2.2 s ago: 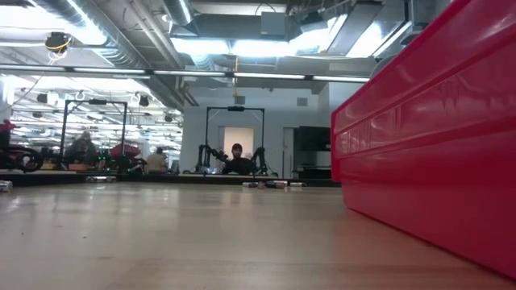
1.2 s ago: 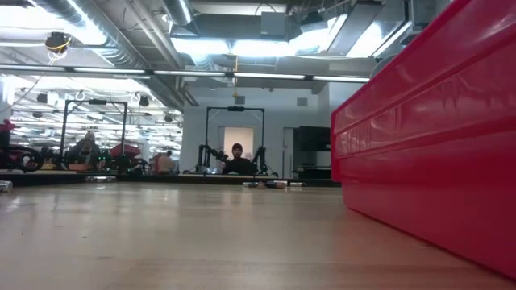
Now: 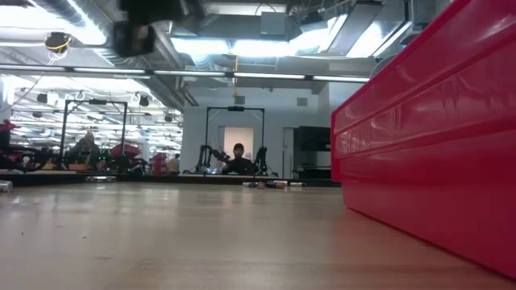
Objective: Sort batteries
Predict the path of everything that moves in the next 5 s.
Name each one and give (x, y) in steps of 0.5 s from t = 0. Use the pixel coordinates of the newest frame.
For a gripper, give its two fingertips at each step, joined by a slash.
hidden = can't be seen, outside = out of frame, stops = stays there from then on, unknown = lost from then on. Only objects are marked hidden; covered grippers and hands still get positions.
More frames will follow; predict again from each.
robot's left gripper: (205, 24)/(208, 16) outside outside outside outside outside (393, 58)/(406, 34) (192, 58)/(185, 41) (22, 47)/outside outside outside
robot's right gripper: outside outside outside outside outside outside outside outside outside outside outside/(329, 8)

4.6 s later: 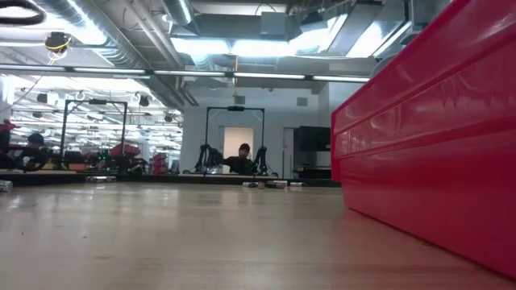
robot's right gripper: outside/(330, 1) outside/(328, 7) outside/(325, 13) outside/(325, 13) (319, 0)/(324, 14) outside/(325, 13) outside/(325, 13) outside outside outside outside

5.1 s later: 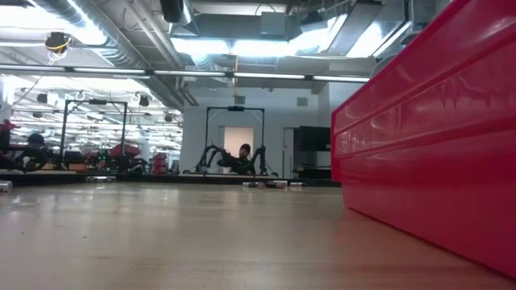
robot's left gripper: outside outside outside outside outside outside (198, 5)/outside (205, 15)/outside (205, 17)/outside (204, 18)/outside (180, 46)/(184, 11)
robot's right gripper: outside outside outside outside outside outside outside outside (443, 27)/(443, 37) (427, 71)/(426, 83) (420, 27)/(415, 48)

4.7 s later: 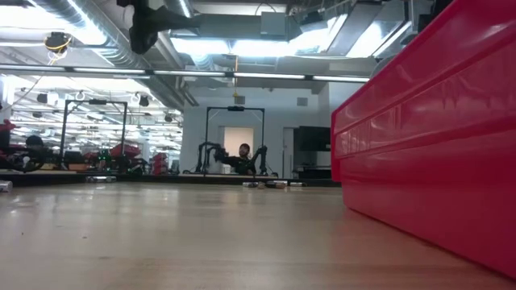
robot's left gripper: (202, 24)/outside (121, 83)/(125, 52) outside outside outside outside outside outside (99, 28)/(100, 19) outside outside
robot's right gripper: (427, 68)/(424, 83) (403, 3)/(398, 25) (386, 11)/(383, 30) (376, 17)/(374, 34) (373, 16)/(371, 33) (372, 11)/(370, 30) (371, 11)/(370, 30) (364, 10)/(364, 29) outside outside outside

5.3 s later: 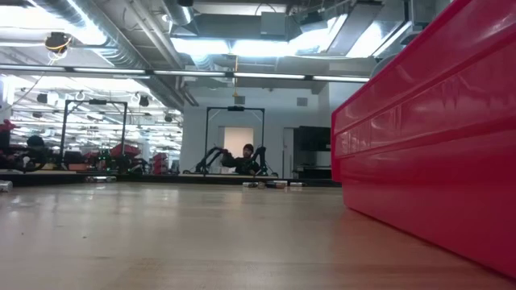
robot's left gripper: outside outside outside outside (168, 16)/outside (174, 26)/outside (178, 31)/outside (178, 31)/outside (105, 84)/(113, 57) (7, 147)/(0, 153) (2, 160)/outside
robot's right gripper: outside outside outside outside outside (397, 11)/(398, 20) (406, 83)/(408, 92) (405, 81)/(407, 99) (380, 16)/(381, 39) outside/(354, 17) outside/(358, 15)

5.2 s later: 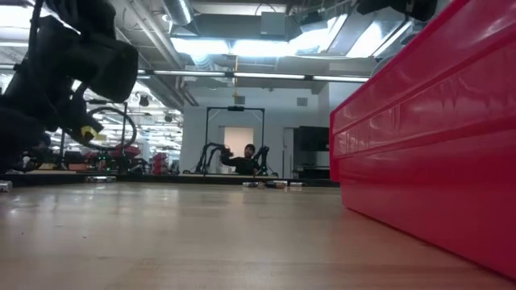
robot's left gripper: outside outside outside (6, 191)/(4, 193) (134, 135)/(134, 133) outside outside outside outside outside outside
robot's right gripper: outside/(360, 14) outside/(361, 13) outside/(360, 12) outside/(357, 7) outside/(356, 6) outside outside outside outside outside outside

